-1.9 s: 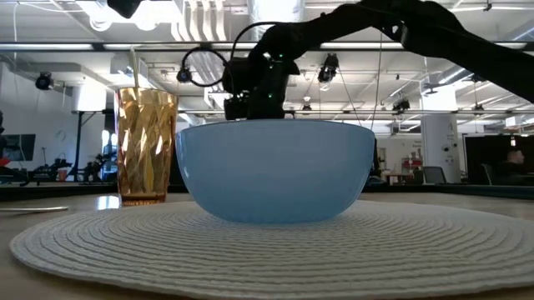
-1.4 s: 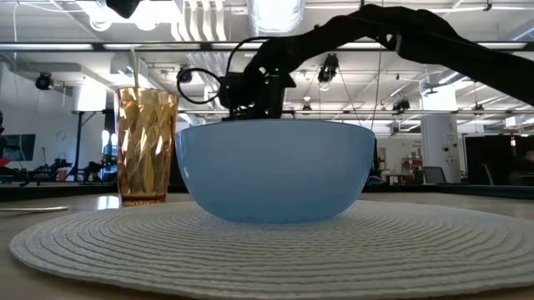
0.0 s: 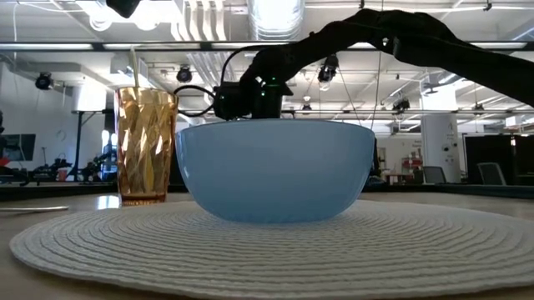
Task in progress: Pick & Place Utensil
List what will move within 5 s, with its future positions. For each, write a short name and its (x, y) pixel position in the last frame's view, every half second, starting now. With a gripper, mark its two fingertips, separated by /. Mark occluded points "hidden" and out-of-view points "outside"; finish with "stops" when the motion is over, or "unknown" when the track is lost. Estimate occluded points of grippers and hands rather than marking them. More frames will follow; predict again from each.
metal spoon: hidden hidden hidden hidden hidden (278, 102) (299, 75) (320, 48) (349, 65) (342, 74) (325, 95)
robot's right gripper: (258, 196)/(259, 195) (260, 195)/(260, 195) (263, 194)/(263, 194) (263, 181)/(263, 181) (273, 147)/(273, 147) (289, 99)/(289, 99) (296, 67)/(296, 67) (335, 57)/(334, 57) (370, 71)/(370, 71) (355, 70)/(354, 70) (336, 89)/(336, 89)

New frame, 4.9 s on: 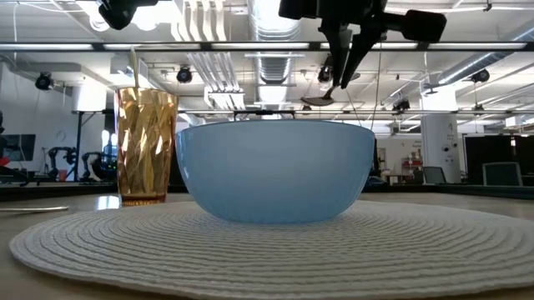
metal spoon: (330, 92) (307, 110) (293, 122) hidden hidden hidden (304, 137) hidden (309, 155) (309, 154) (298, 154)
robot's right gripper: (340, 86)/(339, 85) (306, 90)/(306, 90) (307, 115)/(307, 115) (322, 124)/(321, 124) (329, 128)/(328, 128) (319, 130)/(318, 129) (311, 127)/(310, 127) (311, 132)/(310, 132) (319, 136)/(318, 136) (327, 140)/(326, 140) (323, 144)/(322, 144)

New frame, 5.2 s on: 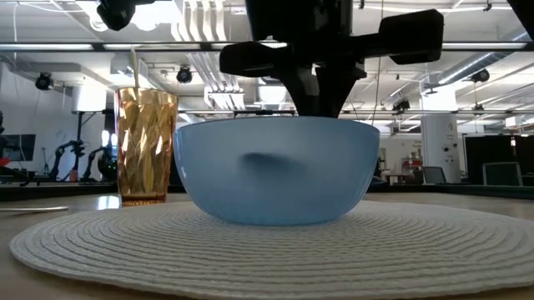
metal spoon: (290, 154) (292, 169) (282, 167) hidden hidden hidden hidden hidden hidden hidden hidden
blue bowl: (276, 169) (285, 162) (280, 169) stops
robot's left gripper: (153, 0)/outside outside outside outside (150, 1)/outside (144, 5)/outside (114, 18)/outside (91, 5)/outside outside (6, 10)/outside outside
robot's right gripper: (318, 147)/(317, 147) (318, 159)/(317, 159) (310, 151)/(309, 151) (318, 150)/(301, 148) (312, 71)/(296, 72) (326, 49)/(316, 52) (357, 60)/(350, 61) (365, 67)/(360, 66) (369, 81)/(365, 80) (358, 61)/(355, 61) (359, 62)/(356, 62)

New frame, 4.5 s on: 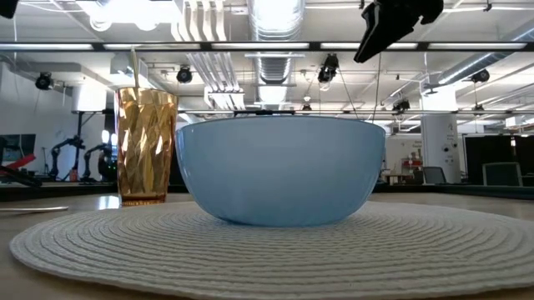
metal fork: (25, 210) (25, 210) (25, 210) (25, 210) (25, 210) (25, 210) (25, 210) (27, 210) (28, 211) (28, 203) (21, 172)
robot's left gripper: (6, 10)/outside outside outside outside outside outside outside outside outside outside outside

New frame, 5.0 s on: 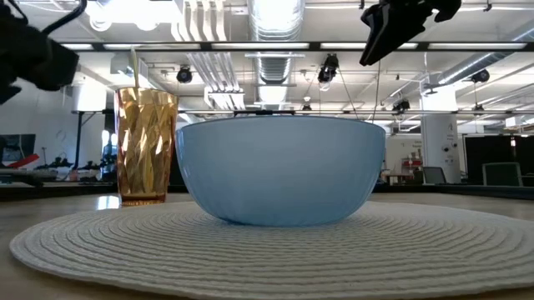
metal fork: (21, 172) (58, 132) (94, 91) (130, 57) (161, 52) (193, 48) (203, 46) (206, 45) (206, 45) (206, 45) (213, 47)
robot's left gripper: outside (44, 118)/(44, 118) (119, 72)/(119, 72) (160, 42)/(160, 42) (198, 37)/(198, 37) (212, 29)/(212, 29) (219, 27)/(219, 27) (220, 29)/(220, 29) stops
robot's right gripper: (366, 63)/(361, 63) (380, 54)/(371, 57) (392, 40)/(381, 49) (389, 27)/(379, 41) (360, 10)/(351, 30) outside outside outside/(264, 0) outside/(247, 1) outside outside

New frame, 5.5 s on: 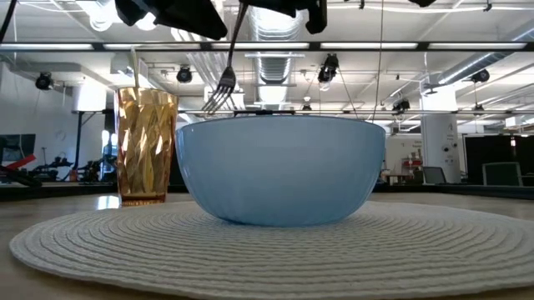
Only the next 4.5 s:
metal fork: (229, 60) (254, 52) (294, 40) (316, 40) (326, 49) (330, 60) (313, 79) (300, 97) (294, 115) (290, 129)
robot's right gripper: (241, 1)/(241, 1) outside outside outside outside (341, 26)/(342, 27) (314, 42)/(314, 43) (303, 68)/(303, 69) (286, 88)/(286, 89) (293, 100)/(294, 100)

